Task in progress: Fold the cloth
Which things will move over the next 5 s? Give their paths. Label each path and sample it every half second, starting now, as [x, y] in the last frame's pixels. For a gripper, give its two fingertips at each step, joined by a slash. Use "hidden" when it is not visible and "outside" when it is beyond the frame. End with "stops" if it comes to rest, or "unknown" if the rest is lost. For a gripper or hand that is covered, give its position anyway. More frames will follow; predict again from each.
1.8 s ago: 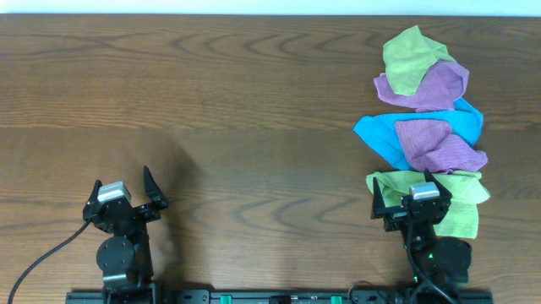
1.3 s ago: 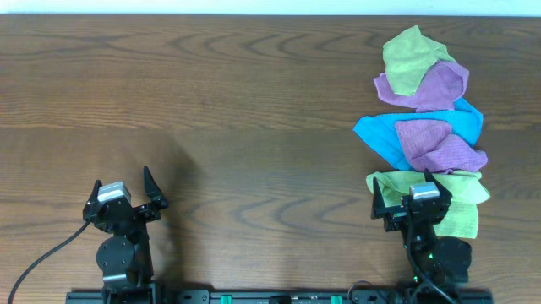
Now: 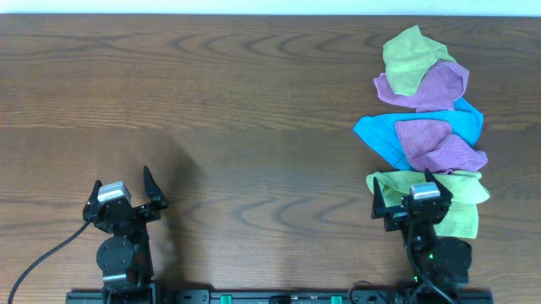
green cloth: [434, 199] [434, 199] [434, 199] [434, 199] [434, 199] [434, 200] [432, 184] [385, 163] [348, 164] [368, 184] [348, 161]
robot's right gripper: [375, 178]/[422, 169] [414, 151]/[466, 157] [415, 138]/[453, 160] [415, 177]/[445, 203] [448, 178]/[472, 202] [457, 176]/[462, 181] [459, 153]/[459, 153] [377, 95]/[377, 95] [346, 147]/[346, 147] [390, 162]/[390, 162] [318, 93]/[318, 93]

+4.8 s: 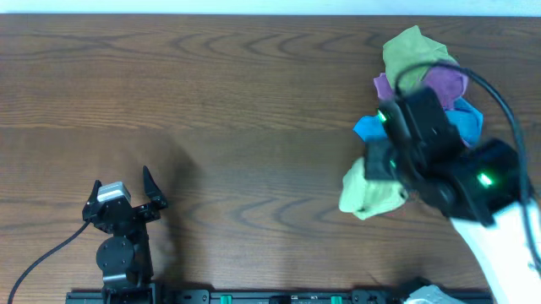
green cloth: [376, 184] [307, 126] hidden [290, 120] [263, 135] [263, 135] [264, 133] stops
robot's right gripper: [372, 144]/[372, 144] [316, 73]/[316, 73] [335, 41]/[335, 41] [267, 122]/[298, 90] [292, 109]/[318, 95] [302, 106]/[309, 102] [302, 90]/[302, 90] [302, 102]/[309, 100] [318, 91]/[339, 84] [309, 104]/[326, 98] [312, 108]/[325, 104]

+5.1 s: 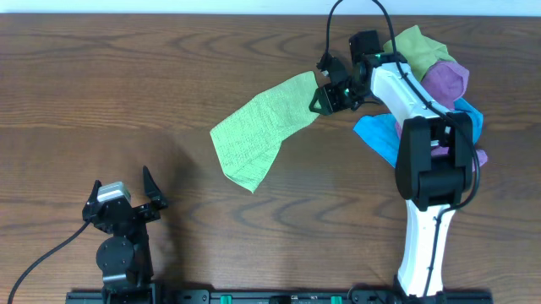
green cloth: [264, 129] [262, 129] [257, 128] [249, 132] [215, 131] [182, 113] [249, 66] [223, 78] [232, 81] [281, 127] [281, 127]
robot's right gripper: [311, 108]/[324, 104] [312, 106]/[312, 106] [276, 73]/[276, 73] [248, 81]/[248, 81] [202, 114]/[202, 114] [187, 21]/[187, 21] [236, 36]/[236, 36] outside [277, 41]/[298, 42] [266, 81]/[298, 68] [278, 100]/[302, 81]

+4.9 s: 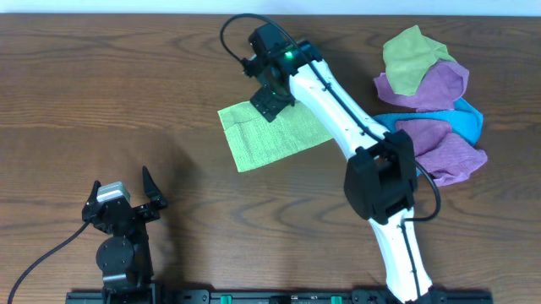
robot's right gripper: [267, 110]/[291, 89] [288, 91]/[311, 75] [292, 109]/[310, 94] [298, 113]/[309, 103] [304, 111]/[307, 108] [307, 113]/[307, 113] [300, 110]/[312, 100] [302, 119]/[312, 111] [303, 121]/[309, 116] [307, 120]/[307, 120] [305, 130]/[305, 130]

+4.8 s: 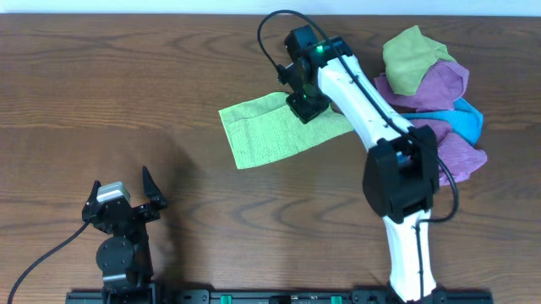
green cloth: [281, 127] [281, 146] [285, 149] [285, 149] [281, 143] [269, 123] [261, 113] stops
robot's right gripper: [307, 115]/[307, 115] [290, 159]/[294, 155] [276, 145]/[298, 128] [278, 125]/[278, 125] [275, 131]/[275, 131] [251, 99]/[251, 99] [240, 108]/[256, 97] [253, 117]/[266, 100] [259, 115]/[273, 96] [268, 131]/[279, 113] [262, 128]/[272, 107]

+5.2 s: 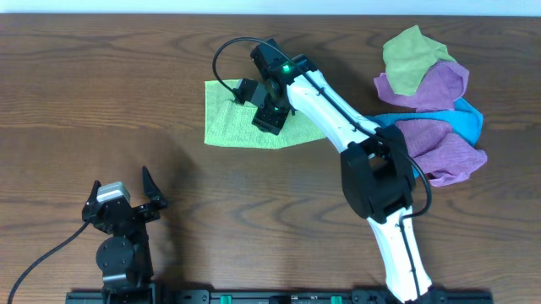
green cloth: [261, 114] [262, 116] [260, 125] [259, 132] stops
robot's left gripper: [100, 182]/[145, 169] [100, 182]/[145, 169] [100, 182]/[145, 169] [100, 182]/[145, 169] [100, 182]/[145, 169] [100, 182]/[145, 169] [100, 182]/[145, 169] [112, 173]/[157, 166] [157, 157]/[201, 176] [168, 100]/[205, 110] [219, 122]/[248, 127]
robot's right gripper: [262, 130]/[271, 108] [269, 125]/[269, 125] [267, 162]/[269, 159] [252, 194]/[270, 165] [262, 158]/[262, 158] [265, 159]/[265, 159] [269, 166]/[279, 155] [257, 142]/[285, 118] [261, 163]/[295, 139] [289, 114]/[332, 98] [295, 106]/[337, 95]

